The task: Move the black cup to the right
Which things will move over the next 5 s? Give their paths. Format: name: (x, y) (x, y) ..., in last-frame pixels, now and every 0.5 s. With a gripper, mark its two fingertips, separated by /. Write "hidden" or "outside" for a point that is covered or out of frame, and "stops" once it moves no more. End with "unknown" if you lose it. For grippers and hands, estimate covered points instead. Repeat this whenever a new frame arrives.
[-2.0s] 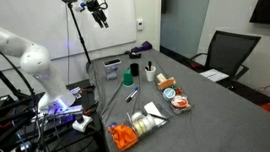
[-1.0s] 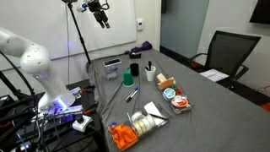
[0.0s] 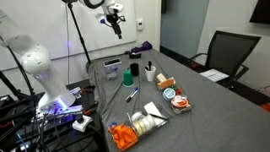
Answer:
gripper: (121, 38)/(117, 34) (123, 40)/(120, 36) (124, 43)/(121, 39) (128, 53)/(126, 49) (129, 60)/(127, 56) (131, 66)/(128, 62) (130, 68)/(128, 64) (131, 70)/(128, 66) (131, 70)/(128, 66) (130, 72)/(128, 68) (131, 74)/(129, 70)

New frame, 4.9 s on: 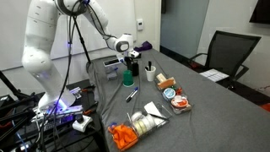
black cup: (134, 70) (135, 70) (135, 70) (134, 69) (134, 68) (133, 65) (131, 62) (128, 60) (127, 60) (126, 61) (124, 62)
gripper: (131, 74)/(129, 70) (131, 74)/(129, 71) (130, 74)/(130, 73) (130, 74)/(130, 73) (129, 72)/(129, 71) (129, 70)/(128, 69) (127, 67)/(126, 66) (123, 65)/(123, 65) (121, 65)/(121, 65) (121, 66)/(121, 65) (119, 67)/(118, 66)

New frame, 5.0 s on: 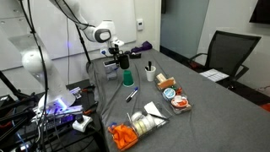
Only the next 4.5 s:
black cup: (124, 62) (119, 64) (120, 64) (122, 70) (123, 79) (125, 83) (125, 87) stops
gripper: (119, 67)/(118, 66) (113, 70)/(113, 69) (115, 70)/(115, 69) (117, 76)/(116, 75) (117, 84)/(117, 83) (120, 90)/(119, 89) (120, 93)/(119, 92) (121, 93)/(118, 89) (121, 91)/(116, 85) (121, 84)/(116, 79)

